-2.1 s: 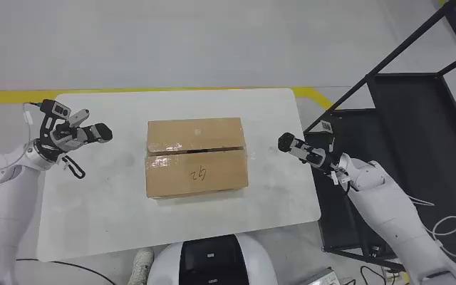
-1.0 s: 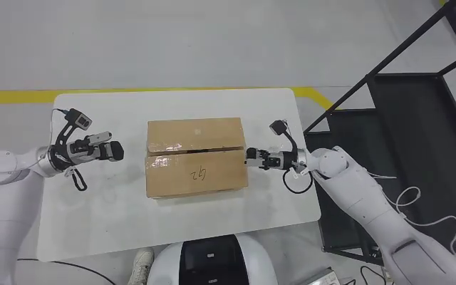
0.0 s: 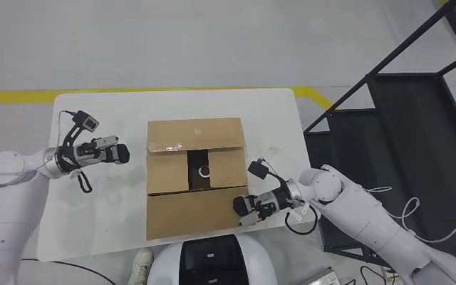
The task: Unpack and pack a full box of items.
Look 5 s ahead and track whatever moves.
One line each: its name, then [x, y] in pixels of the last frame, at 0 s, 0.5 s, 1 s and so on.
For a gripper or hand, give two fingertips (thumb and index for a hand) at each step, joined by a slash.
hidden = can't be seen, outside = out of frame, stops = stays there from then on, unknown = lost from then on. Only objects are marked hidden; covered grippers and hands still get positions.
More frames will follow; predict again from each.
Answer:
robot's left gripper: [132, 152]/[114, 138] [134, 153]/[117, 140] [140, 161]/[121, 147] [155, 158]/[139, 141] [159, 130]/[131, 111] [169, 99]/[156, 79] [159, 102]/[167, 86] [157, 107]/[169, 92] [136, 87]/[124, 68] [117, 120]/[92, 105] [111, 146]/[81, 134]
robot's right gripper: [243, 225]/[234, 207] [235, 236]/[232, 217] [227, 230]/[228, 213] [235, 236]/[229, 218] [242, 234]/[235, 218] [244, 231]/[237, 215] [247, 230]/[239, 214] [246, 232]/[240, 216] [243, 218]/[229, 201] [197, 188]/[208, 177] [175, 179]/[195, 172]

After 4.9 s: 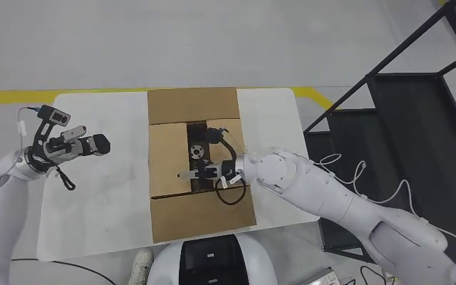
robot's left gripper: [111, 142]/[81, 128] [104, 144]/[54, 131] [106, 157]/[51, 139] [113, 162]/[96, 135] [124, 159]/[116, 134] [148, 153]/[142, 127] [141, 140]/[128, 118] [186, 149]/[193, 139] [206, 137]/[219, 125] [224, 131]/[230, 117] [246, 144]/[251, 130]
robot's right gripper: [179, 176]/[198, 169] [156, 210]/[164, 192] [127, 221]/[140, 196] [136, 205]/[151, 184] [193, 188]/[195, 171] [241, 184]/[237, 168] [254, 186]/[247, 173] [280, 178]/[269, 169] [295, 177]/[281, 170] [301, 181]/[280, 174] [309, 176]/[279, 172]

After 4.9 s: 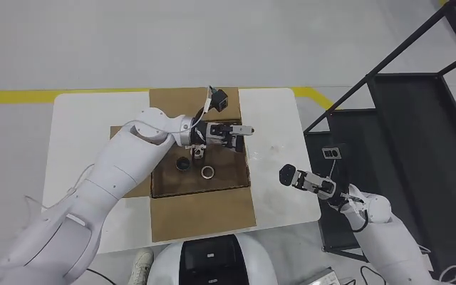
robot's left gripper: [246, 144]/[251, 129] [246, 144]/[251, 130] [255, 141]/[261, 122] [263, 143]/[271, 123] [236, 133]/[233, 117] [182, 145]/[165, 136] [140, 143]/[110, 135] [132, 147]/[99, 141] stops
robot's right gripper: [309, 176]/[279, 172] [309, 176]/[279, 172] [286, 185]/[259, 180] [277, 171]/[262, 171] [261, 158]/[259, 165] [256, 154]/[255, 159] [224, 173]/[233, 158] [195, 174]/[218, 154] stops

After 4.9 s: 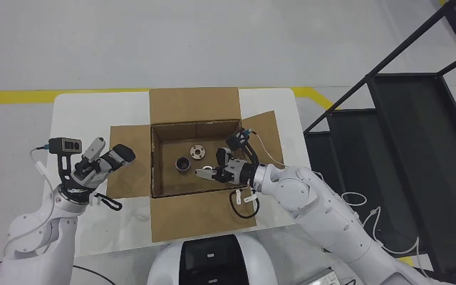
dark metal cylinder: [182, 165] [182, 165] [182, 165] [182, 165] [182, 165] [182, 165] [182, 163] [183, 160] [191, 159] [193, 157] [195, 155]
robot's right gripper: [195, 174]/[218, 154] [186, 173]/[210, 147] [168, 178]/[191, 149] [169, 177]/[192, 148] [175, 180]/[193, 146] [175, 178]/[189, 146] [175, 167]/[182, 152] [178, 168]/[188, 150] [183, 167]/[194, 149] stops

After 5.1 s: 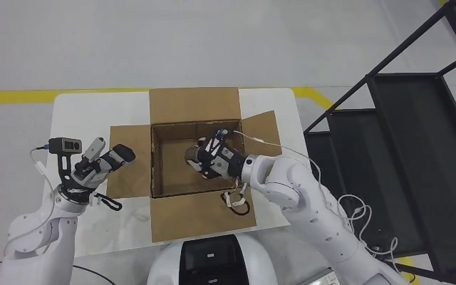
dark metal cylinder: [195, 155] [294, 125] [301, 150] [294, 159] [293, 160] [293, 160] hidden hidden [293, 160] stops
robot's right gripper: [187, 164]/[199, 145] [287, 125]/[303, 119] [294, 146]/[309, 145] [287, 155]/[302, 154] [285, 158]/[300, 158] [278, 157]/[310, 155] [288, 134]/[330, 131] [224, 167]/[257, 131] [199, 172]/[226, 142] [198, 172]/[225, 141] [187, 169]/[212, 139]

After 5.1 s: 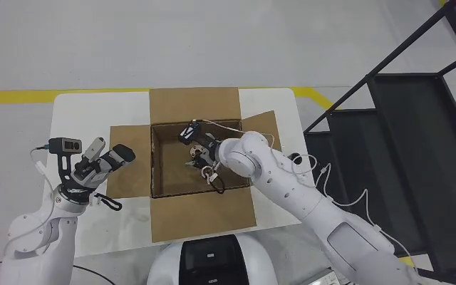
metal flange with holes: [197, 152] [197, 152] [195, 152] [192, 152] [190, 152] [188, 152] [230, 148] [277, 157] [290, 170] [284, 184] [282, 189]
robot's right gripper: [185, 168]/[209, 138] [179, 169]/[202, 142] [182, 166]/[206, 142] [184, 161]/[201, 145] [181, 156]/[192, 145] [179, 156]/[190, 142] [216, 151]/[229, 138] [273, 158]/[286, 150] [278, 175]/[289, 170] [268, 185]/[280, 181] [267, 186]/[279, 183]

